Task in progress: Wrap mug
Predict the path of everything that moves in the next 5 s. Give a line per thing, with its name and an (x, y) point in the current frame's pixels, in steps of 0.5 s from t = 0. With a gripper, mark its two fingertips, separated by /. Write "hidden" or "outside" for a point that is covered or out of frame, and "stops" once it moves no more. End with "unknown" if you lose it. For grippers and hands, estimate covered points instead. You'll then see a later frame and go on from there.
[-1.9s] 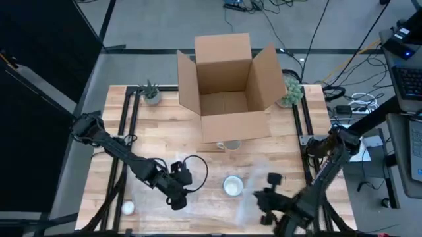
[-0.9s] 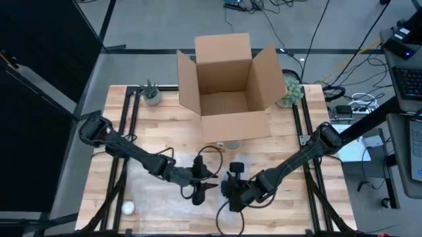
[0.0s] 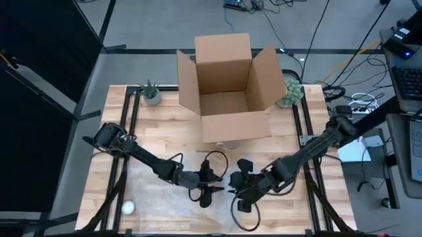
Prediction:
left gripper: (225, 189)/(223, 180) (225, 189)/(223, 180) (223, 190)/(222, 182) (214, 196)/(214, 187) (222, 195)/(221, 186) (227, 190)/(227, 185) stops
right gripper: (228, 192)/(229, 184) (224, 191)/(225, 182) (222, 188)/(223, 184) (222, 188)/(223, 184) (222, 188)/(223, 184) (223, 188)/(223, 184) (226, 185)/(227, 180) (230, 182)/(230, 174) (229, 183)/(230, 173) (224, 187)/(225, 178) (223, 188)/(225, 180)

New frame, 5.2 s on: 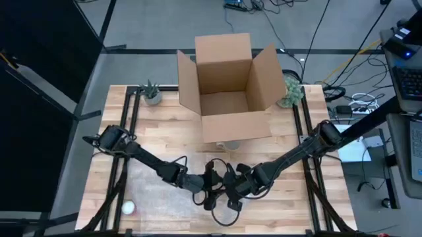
left gripper: (229, 190)/(229, 182) (229, 190)/(228, 182) (229, 190)/(228, 182) (229, 190)/(228, 182) (224, 194)/(224, 185) (224, 201)/(223, 192) (232, 199)/(232, 191) stops
right gripper: (224, 188)/(226, 180) (232, 182)/(233, 173) (240, 176)/(241, 164) (228, 184)/(230, 175) (227, 187)/(229, 182) (228, 187)/(229, 183) (228, 187)/(229, 183) (228, 188)/(230, 182) (228, 189)/(230, 182) (227, 191)/(229, 185) (226, 193)/(228, 188)

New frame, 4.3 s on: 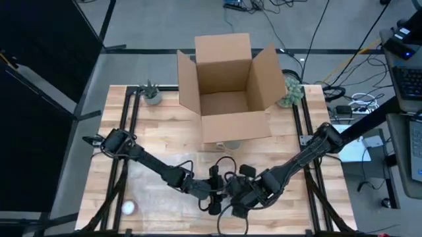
right gripper: (227, 190)/(229, 184) (226, 192)/(228, 187) (226, 194)/(228, 190) (226, 195)/(228, 191) (227, 192)/(229, 186) (229, 188)/(231, 182) (231, 186)/(233, 179) (233, 184)/(235, 176) (231, 187)/(233, 181) (229, 191)/(231, 186) (227, 194)/(229, 190)

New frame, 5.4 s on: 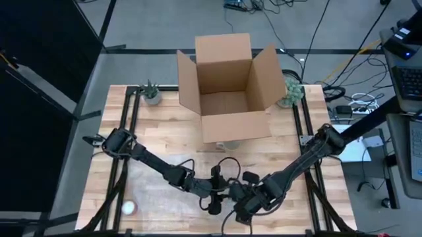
white mug: hidden hidden (237, 195) hidden hidden (238, 195) (238, 195) hidden hidden (254, 195) (257, 196)
clear bubble wrap sheet: (220, 192) (220, 192) (221, 192) (222, 192) (222, 192) (222, 192) (222, 192) (222, 192) (222, 192) (229, 193) (238, 194)
left gripper: (235, 196)/(234, 187) (235, 196)/(234, 187) (235, 196)/(234, 187) (235, 195)/(234, 186) (235, 195)/(235, 186) (235, 195)/(235, 186) (235, 195)/(235, 186) (235, 195)/(235, 186) (235, 195)/(235, 186) (230, 196)/(230, 188) (214, 194)/(215, 186)
right gripper: (229, 192)/(232, 185) (228, 193)/(230, 188) (232, 192)/(234, 186) (231, 192)/(233, 187) (229, 190)/(231, 186) (236, 188)/(239, 183) (239, 192)/(241, 186) (236, 196)/(238, 192) (232, 199)/(234, 197) (238, 200)/(240, 198) (245, 201)/(247, 199)

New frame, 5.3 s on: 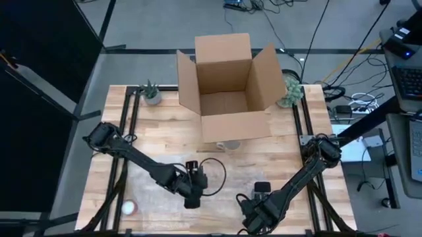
white mug: (260, 196) (260, 196) (260, 196) (261, 196) (261, 197) (261, 197) (255, 194) (251, 192) hidden hidden hidden
left gripper: (204, 192)/(204, 184) (205, 188)/(206, 181) (206, 184)/(207, 179) (217, 184)/(217, 180) (227, 184)/(227, 181) (237, 184)/(237, 182) (245, 186)/(245, 184) (248, 186)/(248, 184) (249, 188)/(250, 185) (250, 189)/(251, 186) (248, 192)/(249, 190)
right gripper: (247, 202)/(249, 200) (256, 203)/(259, 199) (266, 204)/(268, 199) (268, 206)/(271, 201) (270, 209)/(273, 203) (272, 211)/(275, 205) (260, 209)/(264, 203) (251, 206)/(256, 199) (246, 198)/(251, 190) (241, 189)/(247, 181) (239, 190)/(244, 183)

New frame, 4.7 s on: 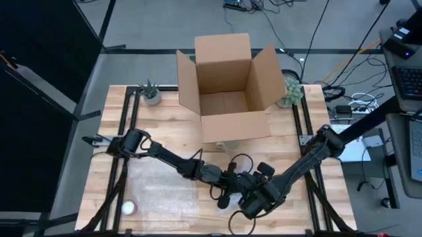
left gripper: (249, 190)/(250, 188) (247, 194)/(248, 191) (244, 197)/(247, 188) (233, 195)/(236, 184) (218, 196)/(223, 185) (227, 201)/(232, 190) (234, 202)/(239, 192) (237, 203)/(243, 192) (238, 202)/(244, 191) (242, 200)/(247, 190) (243, 199)/(247, 190)
right gripper: (239, 188)/(245, 180) (239, 191)/(244, 184) (239, 189)/(242, 186) (237, 188)/(240, 185) (235, 185)/(237, 182) (234, 184)/(237, 181) (236, 184)/(239, 181) (238, 184)/(241, 181) (238, 184)/(241, 179) (241, 181)/(245, 174) (238, 183)/(243, 170)

